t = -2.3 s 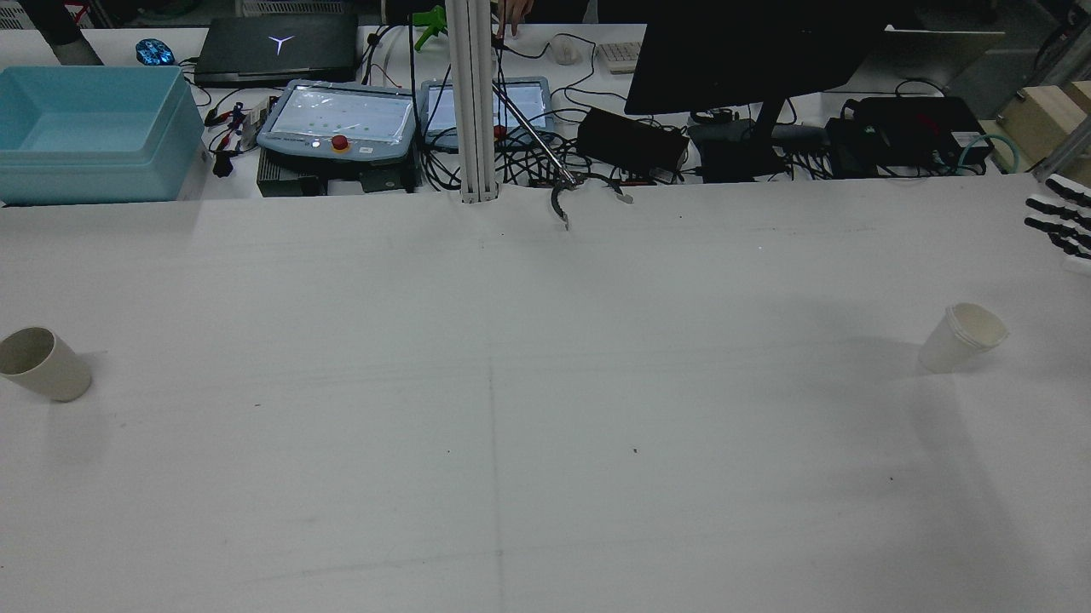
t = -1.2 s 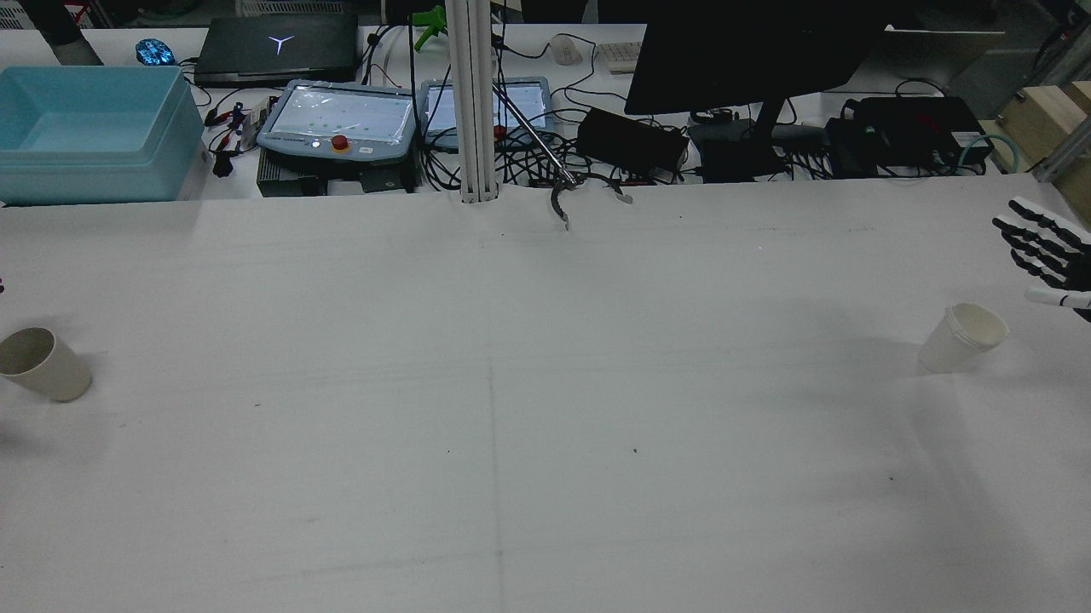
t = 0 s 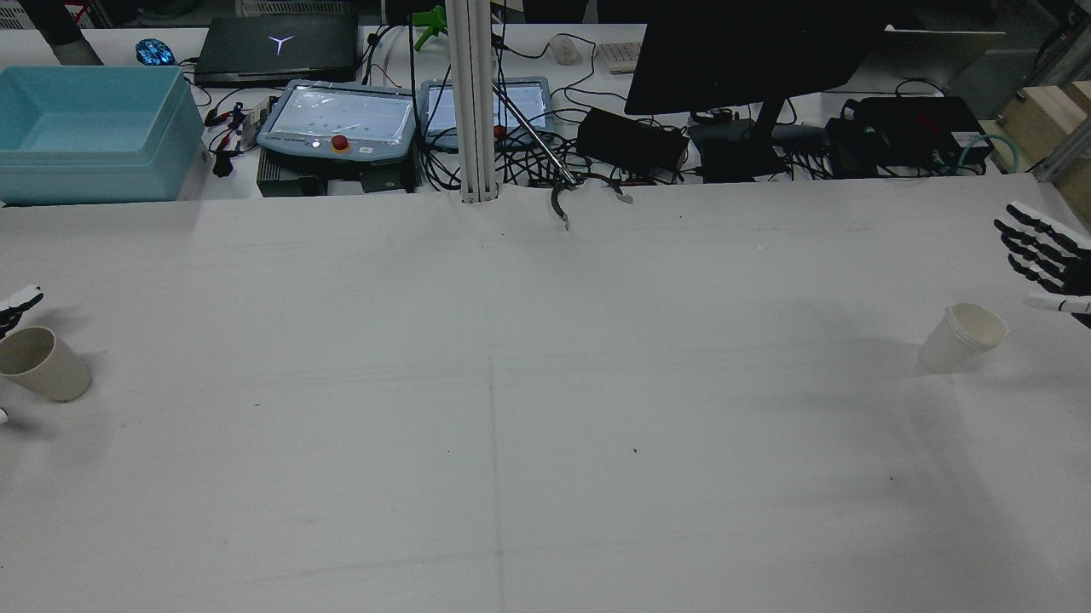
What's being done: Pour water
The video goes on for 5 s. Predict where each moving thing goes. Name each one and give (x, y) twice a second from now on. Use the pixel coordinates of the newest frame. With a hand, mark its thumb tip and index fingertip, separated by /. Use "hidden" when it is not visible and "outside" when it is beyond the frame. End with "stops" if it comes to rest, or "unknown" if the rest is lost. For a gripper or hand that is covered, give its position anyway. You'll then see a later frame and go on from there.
beige paper cup: (44, 364) (44, 364) (44, 363) (44, 361) (51, 345) (60, 328) (73, 312) (79, 306) stops
left robot hand: (7, 419)/(41, 289) (40, 415)/(69, 285) (55, 412)/(83, 285) (60, 408)/(87, 288) (72, 382)/(94, 275) (85, 356)/(104, 261) (100, 340)/(118, 246) (106, 333)/(123, 240) stops
right robot hand: (1025, 300)/(1007, 206) (1027, 305)/(1007, 211) (1029, 306)/(1008, 213) (1032, 307)/(1010, 215) (1063, 321)/(1048, 231) (1089, 340)/(1080, 252) (1081, 358)/(1070, 276) (1057, 355)/(1039, 277) (1022, 352)/(1005, 274) (987, 349)/(972, 271) (957, 348)/(940, 272)

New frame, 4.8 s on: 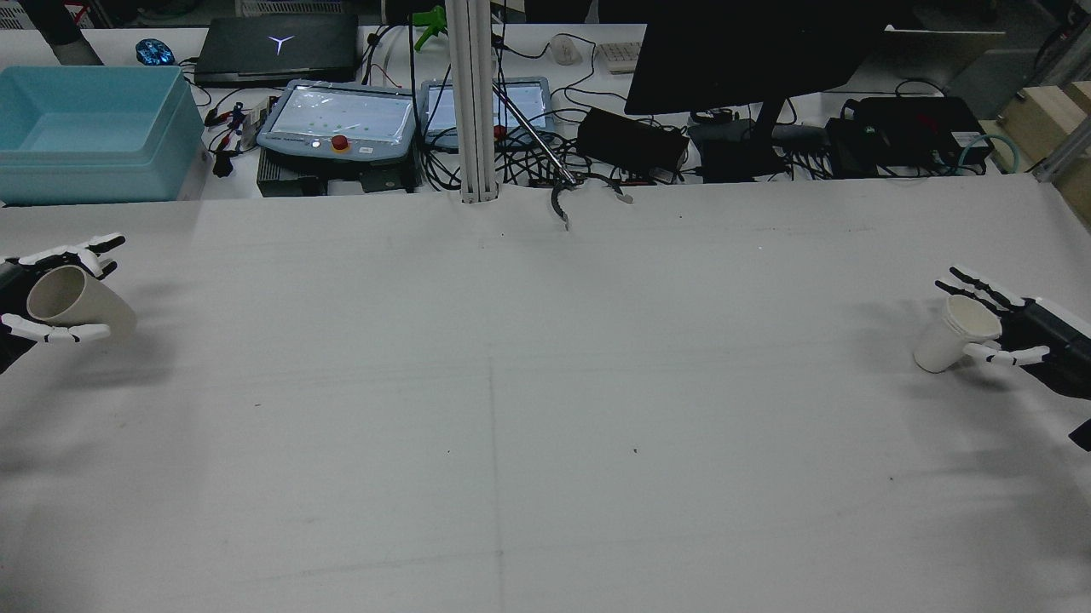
beige paper cup: (80, 305) (80, 303) (112, 303) (277, 309) (409, 303) (500, 301) (562, 318) (532, 317) (435, 317) (312, 277) (180, 244)
white paper cup: (956, 334) (950, 334) (957, 302) (947, 208) (922, 104) (829, 89) (686, 193) (702, 205) (858, 98) (975, 56) hidden
left robot hand: (109, 330)/(124, 238) (108, 329)/(124, 237) (139, 329)/(154, 238) (304, 337)/(315, 250) (437, 335)/(446, 247) (527, 339)/(538, 247) (586, 360)/(603, 265) (557, 357)/(575, 261) (460, 355)/(484, 257) (337, 312)/(370, 215) (204, 278)/(243, 179)
right robot hand: (963, 347)/(949, 269) (945, 350)/(920, 278) (938, 316)/(906, 248) (924, 225)/(895, 150) (892, 130)/(873, 53) (799, 126)/(769, 50) (672, 235)/(604, 162) (690, 246)/(629, 173) (825, 141)/(795, 66) (941, 90)/(921, 15) outside

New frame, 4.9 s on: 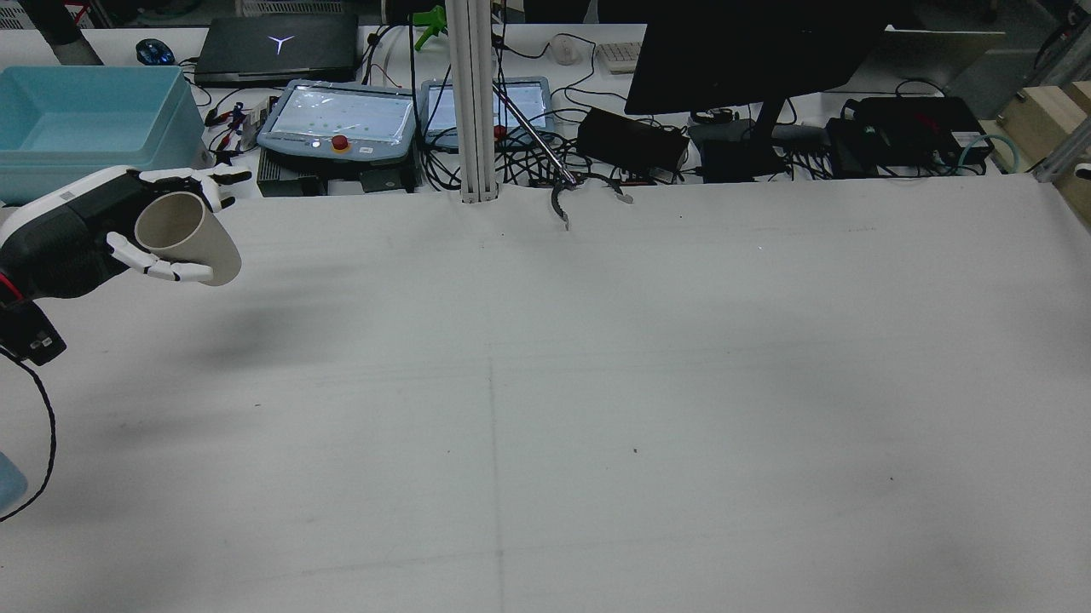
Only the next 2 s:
beige paper cup: (188, 238) (119, 290) (73, 334) (51, 351) (31, 366)
left robot hand: (211, 272)/(251, 174) (141, 325)/(184, 223) (95, 367)/(136, 268) (72, 381)/(110, 285) (51, 394)/(84, 301)

